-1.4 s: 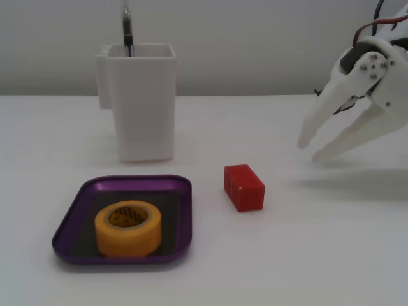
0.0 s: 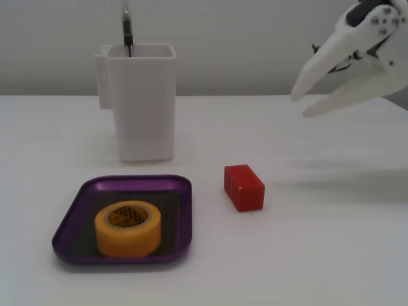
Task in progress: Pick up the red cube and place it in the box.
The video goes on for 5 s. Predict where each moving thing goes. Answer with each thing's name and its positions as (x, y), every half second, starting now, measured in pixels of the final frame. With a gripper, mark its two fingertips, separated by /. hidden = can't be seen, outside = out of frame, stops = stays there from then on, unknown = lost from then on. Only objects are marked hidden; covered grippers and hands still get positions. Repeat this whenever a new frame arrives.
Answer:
red cube: (244, 187) (244, 187) (244, 187) (255, 186) (238, 110) (198, 117) (154, 150) (149, 163) (151, 171) (142, 189) (142, 189)
white robot gripper: (293, 99)/(305, 115) (257, 126)/(297, 140) (228, 169)/(281, 174) (235, 190)/(275, 185) (214, 111)/(262, 110) (177, 119)/(220, 122) (137, 155)/(171, 161) (133, 166)/(165, 174) (136, 156)/(175, 165) (136, 111)/(195, 121) outside

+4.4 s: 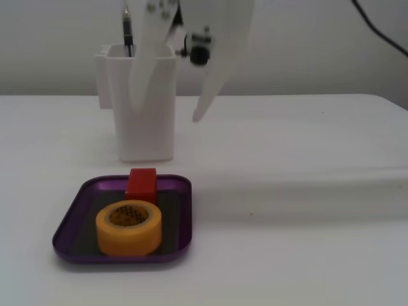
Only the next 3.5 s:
white robot gripper: (136, 111)/(195, 121) outside outside (301, 154)/(338, 175) (318, 162)/(336, 175) stops

